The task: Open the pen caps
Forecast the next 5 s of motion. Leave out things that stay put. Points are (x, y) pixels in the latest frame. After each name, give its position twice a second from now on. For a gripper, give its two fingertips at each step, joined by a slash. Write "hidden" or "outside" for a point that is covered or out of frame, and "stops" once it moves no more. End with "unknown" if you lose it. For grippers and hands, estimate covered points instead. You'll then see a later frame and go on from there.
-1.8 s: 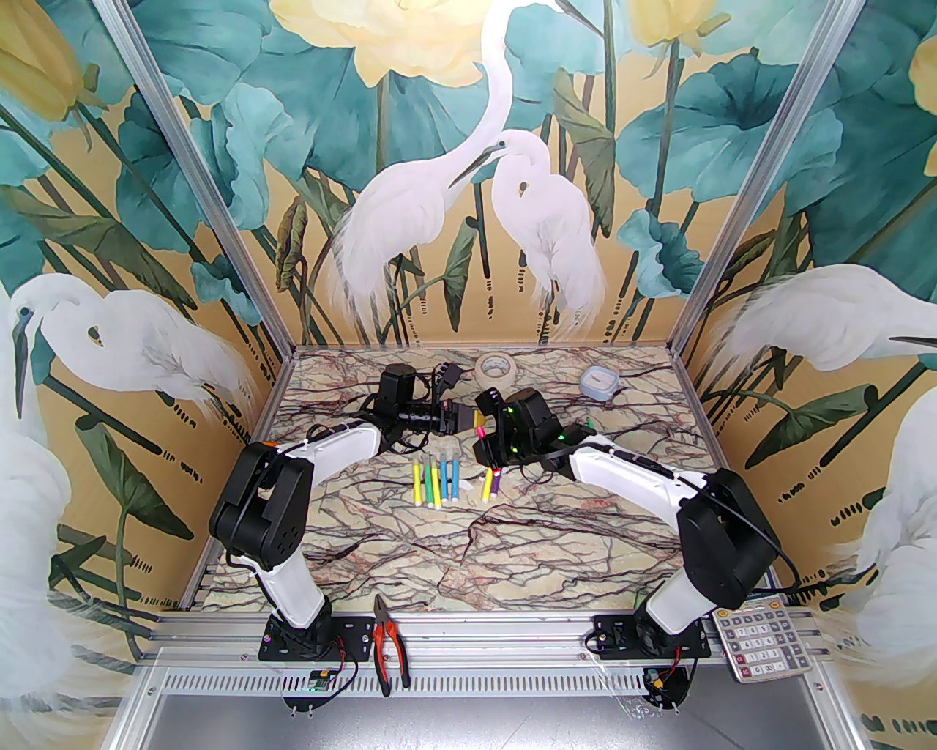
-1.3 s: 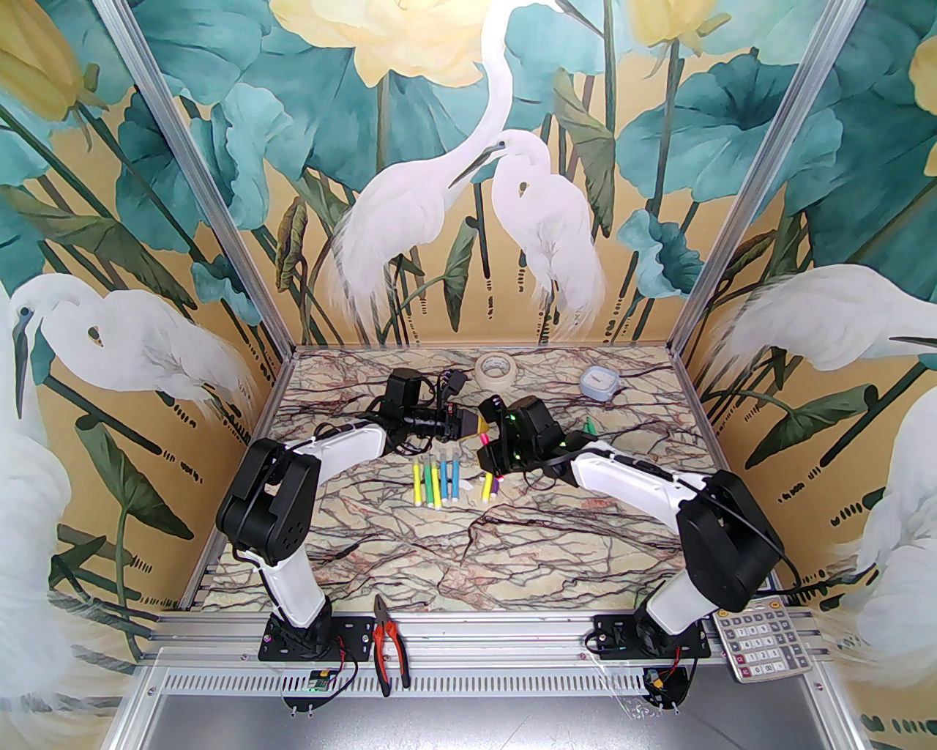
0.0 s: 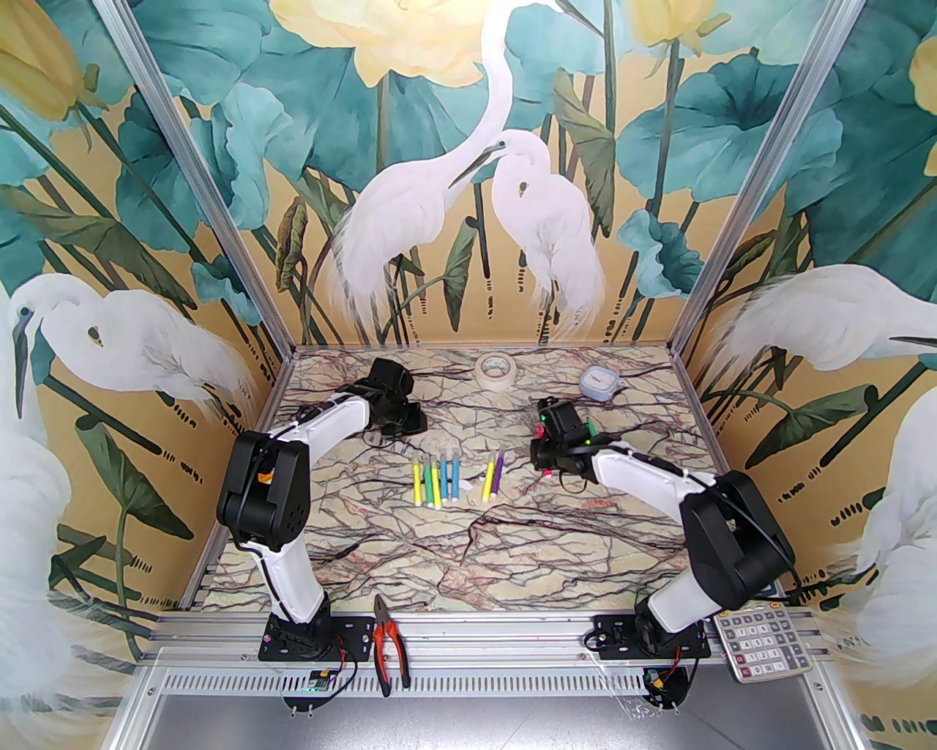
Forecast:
pink highlighter pen: (545, 448) (552, 440) (559, 440) (565, 447) (566, 449) (567, 450) (567, 450) (567, 450) (567, 450) (567, 450) hidden
left gripper: (427, 423)/(427, 426) (412, 429)/(412, 431) (404, 433)/(404, 436) (401, 436)/(401, 441) (400, 434)/(404, 443) (402, 430)/(407, 440) (416, 425)/(419, 436) (428, 422)/(429, 434) (428, 422)/(430, 434) (429, 422)/(430, 434) (436, 421)/(437, 433)
right gripper: (540, 454)/(546, 453) (548, 445)/(553, 443) (554, 444)/(560, 442) (561, 448)/(567, 447) (559, 449)/(570, 447) (540, 451)/(553, 449) (509, 465)/(523, 461) (491, 477)/(504, 473) (494, 475)/(504, 472) stops

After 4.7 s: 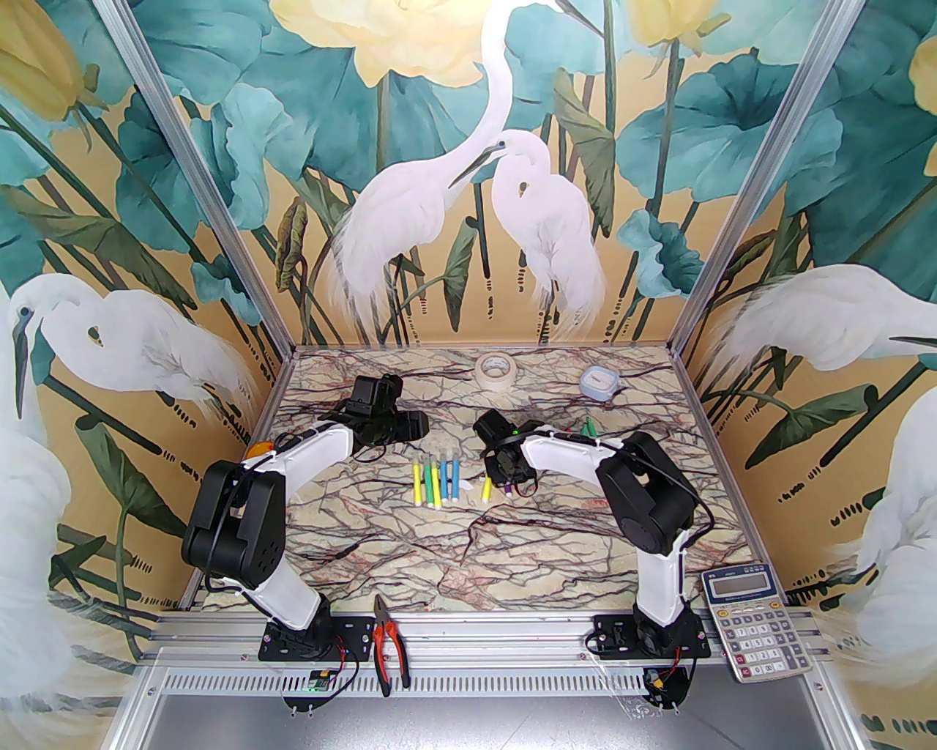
purple highlighter pen: (501, 470) (495, 460) (490, 451) (482, 446) (477, 445) (477, 446) (479, 445) (481, 447) (485, 455) (497, 460) (516, 456)
left gripper: (429, 422)/(430, 434) (441, 421)/(442, 432) (453, 419)/(454, 431) (469, 418)/(469, 429) (476, 414)/(476, 426) (476, 416)/(476, 423) (477, 416)/(477, 419) (478, 415)/(478, 418) (469, 411)/(469, 414) (452, 410)/(452, 413) (434, 422)/(434, 425)
right gripper: (498, 473)/(504, 472) (493, 466)/(499, 465) (488, 460)/(494, 458) (481, 456)/(487, 454) (477, 456)/(483, 454) (476, 456)/(482, 454) (478, 454)/(483, 452) (480, 455)/(486, 454) (484, 464)/(490, 462) (495, 468)/(501, 466) (513, 462)/(519, 461)

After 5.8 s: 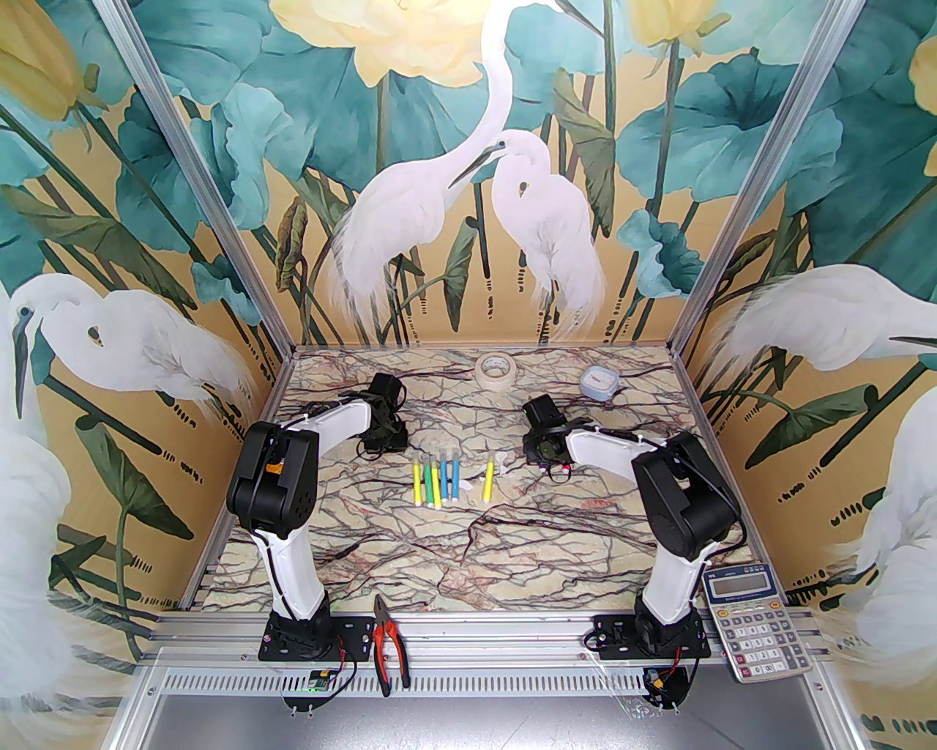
left gripper: (406, 441)/(406, 444) (404, 440)/(404, 443) (402, 437)/(405, 445) (406, 430)/(411, 439) (416, 424)/(419, 435) (427, 422)/(428, 433) (431, 420)/(433, 431) (432, 419)/(433, 431) (432, 419)/(434, 431) (438, 421)/(439, 432) (451, 422)/(451, 434)
right gripper: (543, 453)/(549, 451) (549, 454)/(555, 452) (547, 455)/(559, 453) (543, 455)/(556, 452) (521, 460)/(534, 456) (491, 472)/(502, 468) (481, 480)/(494, 475) (483, 481)/(493, 478) (486, 478)/(492, 477) (484, 475)/(490, 473) (483, 469)/(489, 467)

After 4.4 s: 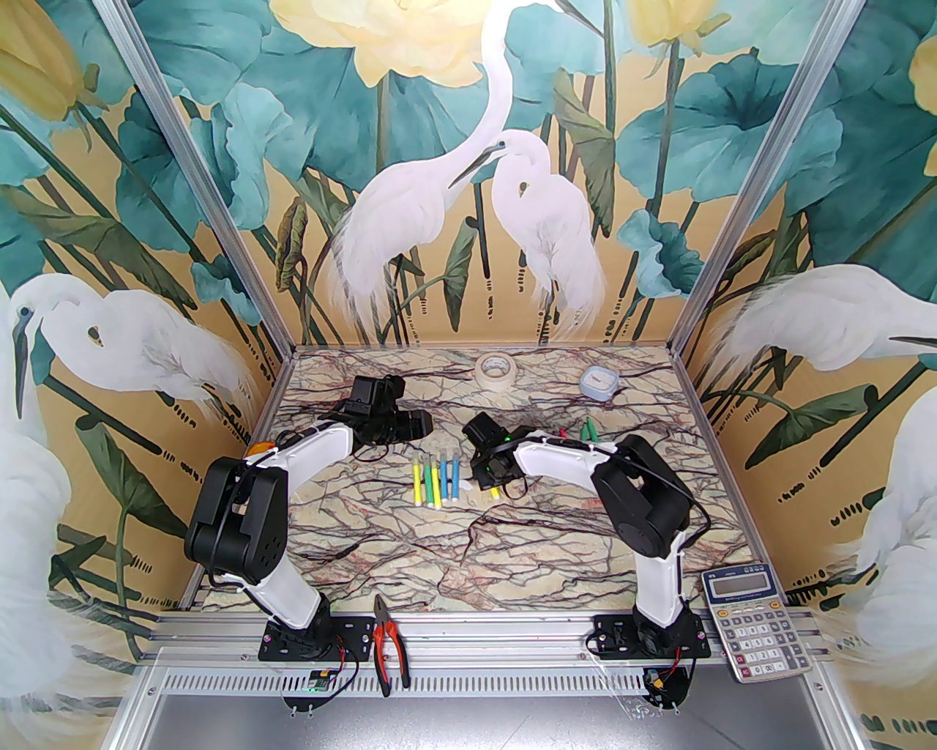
yellow highlighter pen: (488, 475) (486, 466) (480, 459) (478, 455) (477, 452) (478, 450) (481, 448) (486, 450) (506, 450) (526, 450) (536, 452)
left gripper: (435, 420)/(436, 432) (448, 422)/(449, 433) (466, 422)/(466, 434) (476, 422)/(476, 434) (476, 422)/(476, 432) (477, 423)/(477, 427) (478, 419)/(478, 422) (470, 419)/(470, 421) (443, 424)/(443, 427) (415, 430)/(415, 432) (408, 436)/(408, 439)
right gripper: (485, 476)/(490, 475) (483, 470)/(489, 468) (478, 464)/(484, 463) (476, 461)/(482, 459) (476, 459)/(482, 457) (477, 457)/(483, 456) (478, 456)/(484, 455) (483, 457)/(489, 455) (502, 456)/(508, 454) (522, 454)/(528, 453) (531, 455)/(537, 453)

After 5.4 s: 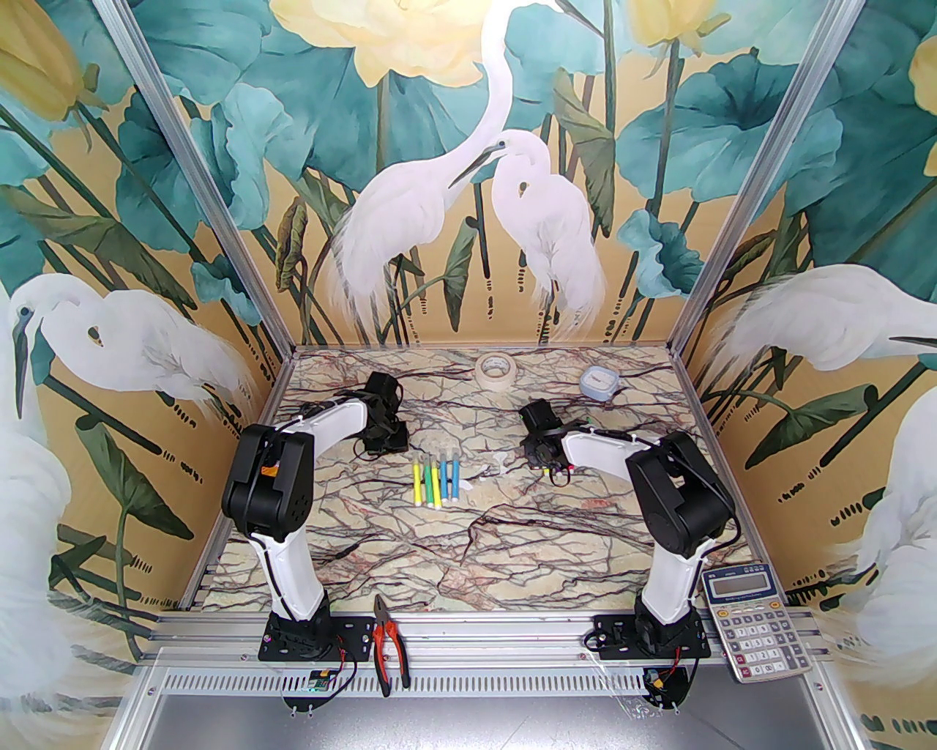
blue highlighter pen: (455, 476) (455, 476) (455, 476) (455, 476) (455, 476) (455, 476) (459, 477) (474, 479) (482, 480) (482, 480) (490, 480)
blue highlighter pen: (444, 478) (444, 478) (444, 478) (444, 478) (444, 478) (445, 478) (450, 478) (465, 481) stops
yellow highlighter pen: (417, 480) (417, 480) (417, 480) (417, 480) (417, 480) (422, 481) (430, 482) stops
left gripper: (407, 442)/(407, 445) (407, 441)/(408, 445) (407, 439)/(411, 449) (422, 457)/(423, 463) (425, 461)/(425, 466) (431, 466)/(431, 470) (441, 468)/(441, 472) (448, 465)/(448, 469) (444, 447)/(444, 453) (438, 428)/(438, 436) (436, 425)/(436, 434)
right gripper: (537, 456)/(543, 454) (537, 456)/(545, 454) (534, 457)/(547, 454) (530, 451)/(543, 448) (521, 453)/(534, 450) (521, 453)/(534, 450) (520, 453)/(533, 450) (496, 461)/(509, 458) (478, 471)/(490, 467) stops

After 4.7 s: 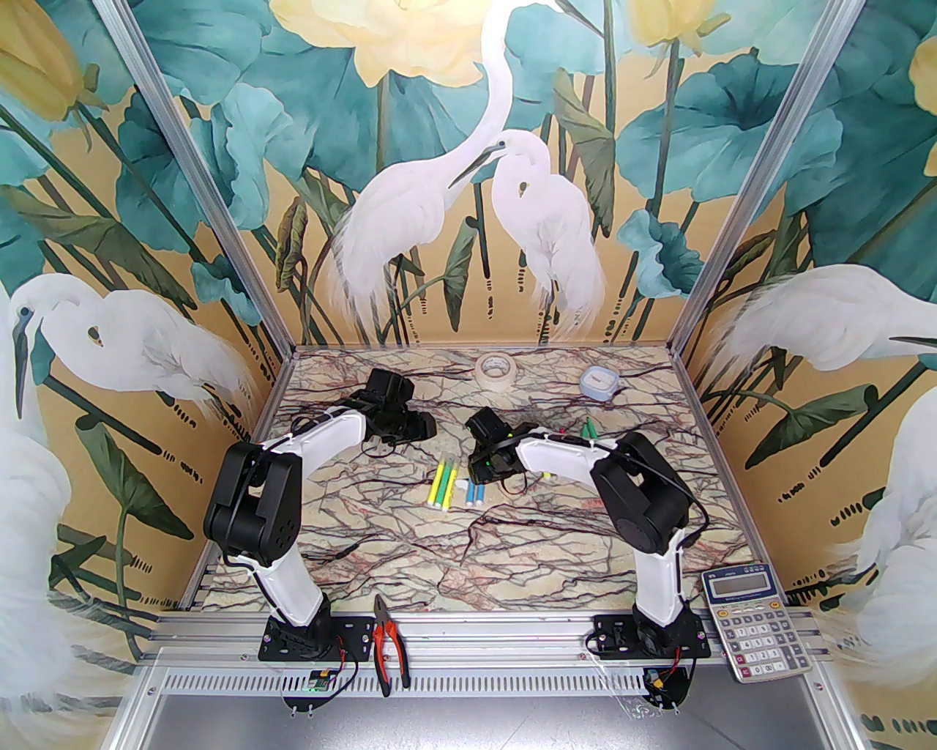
blue highlighter pen: (482, 480) (495, 479) (496, 479) (496, 479) (497, 478) (497, 472) (489, 459) (483, 451) stops
left gripper: (436, 425)/(436, 434) (436, 425)/(436, 434) (432, 425)/(432, 434) (430, 425)/(430, 434) (434, 427)/(434, 436) (446, 423)/(446, 432) (463, 418)/(463, 429) (477, 422)/(477, 432) (478, 423)/(478, 431) stops
right gripper: (476, 476)/(488, 472) (486, 475)/(495, 470) (488, 476)/(498, 472) (489, 475)/(496, 472) (491, 474)/(497, 471) (492, 468)/(498, 465) (485, 459)/(491, 456) (480, 453)/(486, 450) stops

